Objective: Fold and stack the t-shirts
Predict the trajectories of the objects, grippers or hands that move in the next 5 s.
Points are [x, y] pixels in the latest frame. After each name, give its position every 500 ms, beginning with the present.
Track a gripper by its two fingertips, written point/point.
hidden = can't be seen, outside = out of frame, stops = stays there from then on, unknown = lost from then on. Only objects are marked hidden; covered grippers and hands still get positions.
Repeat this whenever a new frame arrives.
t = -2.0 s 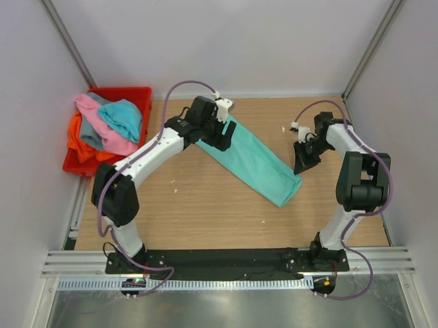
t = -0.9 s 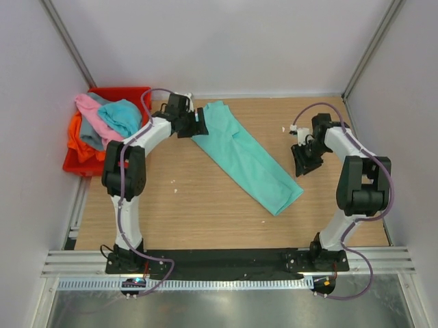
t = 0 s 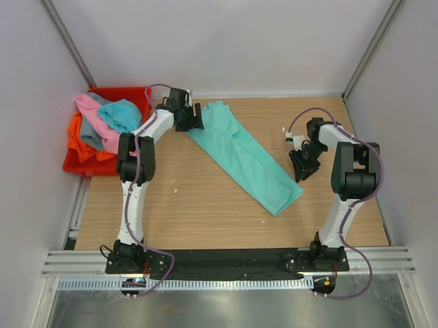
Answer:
robot's left gripper: [189, 130]/[203, 128] [194, 124]/[208, 123] [207, 123]/[222, 124] [204, 131]/[218, 132] [222, 176]/[234, 181] [236, 183]/[248, 191] [245, 203]/[255, 212] [238, 202]/[248, 211] [234, 203]/[244, 212] [237, 170]/[248, 182] [199, 204]/[214, 202]
robot's right gripper: [296, 181]/[302, 180] [287, 195]/[291, 193] [269, 207]/[273, 204] [270, 192]/[274, 188] [259, 148]/[267, 145] [241, 140]/[247, 139] [247, 137]/[253, 137] [253, 139]/[258, 139] [255, 142]/[260, 142] [266, 137]/[273, 137] [266, 200]/[277, 204]

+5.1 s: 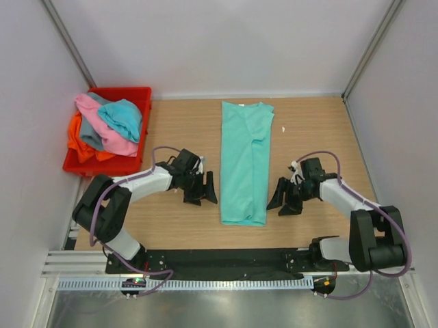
teal t-shirt: [246, 162] [246, 162] [246, 162] [246, 162] [246, 157] [247, 139] [244, 135] [244, 130] stops
robot's left gripper: [202, 204]/[217, 201] [214, 206]/[226, 202] [220, 210]/[229, 206] [224, 216]/[229, 215] [225, 216]/[225, 216] [231, 166]/[231, 166] [227, 156]/[227, 156] [228, 136]/[228, 136] [224, 134]/[229, 134] [212, 135]/[225, 135] [212, 155]/[224, 153]
robot's right gripper: [267, 207]/[278, 213] [258, 211]/[266, 219] [258, 209]/[264, 215] [259, 212]/[265, 218] [261, 211]/[261, 211] [262, 177]/[262, 177] [261, 156]/[261, 156] [259, 140]/[259, 140] [259, 135]/[259, 135] [261, 133]/[270, 137] [257, 157]/[265, 163]

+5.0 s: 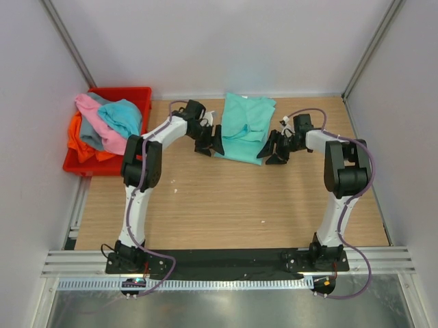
teal t-shirt: [244, 128] [244, 128] [244, 128] [245, 128] [240, 134] [237, 145] [236, 149] [235, 144] stops
robot's left gripper: [212, 155]/[224, 153] [215, 155]/[226, 152] [216, 155]/[224, 153] [219, 156]/[222, 155] [218, 162]/[218, 161] [218, 146]/[218, 146] [216, 158]/[216, 158] [205, 125]/[213, 125] [205, 117]/[218, 119] [227, 149]/[236, 148] [222, 153]/[229, 149]
robot's right gripper: [257, 157]/[265, 163] [256, 159]/[262, 165] [255, 160]/[260, 166] [256, 162]/[259, 165] [261, 165]/[261, 165] [267, 147]/[267, 147] [267, 156]/[267, 156] [258, 121]/[262, 122] [263, 120]/[272, 119] [253, 139]/[257, 142] [252, 139]/[255, 141]

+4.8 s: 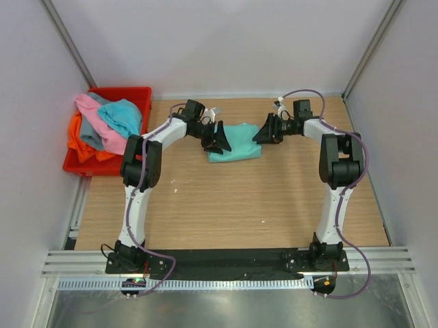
teal t-shirt: [233, 142] [233, 142] [233, 143] [235, 143] [235, 142] [235, 142] [235, 142] [233, 143] [238, 143] [262, 137] [300, 124]
robot's left gripper: [224, 153]/[231, 150] [223, 153]/[230, 149] [222, 155]/[229, 151] [220, 153]/[226, 149] [221, 152]/[226, 148] [221, 152]/[226, 148] [221, 153]/[226, 149] [221, 154]/[226, 149] [219, 151]/[225, 146] [193, 134]/[201, 133] [186, 144]/[194, 143]
robot's right gripper: [253, 140]/[256, 142] [247, 141]/[250, 143] [243, 154]/[246, 157] [251, 149]/[254, 152] [257, 142]/[263, 144] [255, 135]/[259, 138] [253, 136]/[257, 139] [244, 140]/[247, 142] [249, 143]/[249, 143] [276, 133]/[277, 133] [317, 120]/[318, 120]

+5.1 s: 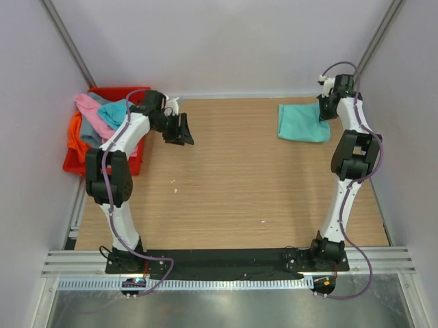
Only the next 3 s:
teal t-shirt: [304, 123] [319, 116] [332, 111] [335, 110] stops
robot's left gripper: [185, 144]/[194, 143] [183, 147]/[193, 146] [183, 146]/[193, 145] [182, 147]/[192, 146] [182, 148]/[192, 147] [178, 145]/[193, 144] [149, 134]/[173, 136]
robot's right gripper: [319, 119]/[320, 119] [335, 112]/[337, 112] [347, 106]/[348, 105] [350, 108]/[352, 108] [348, 110]/[362, 106] [329, 77]/[355, 78] [276, 150]/[293, 153]

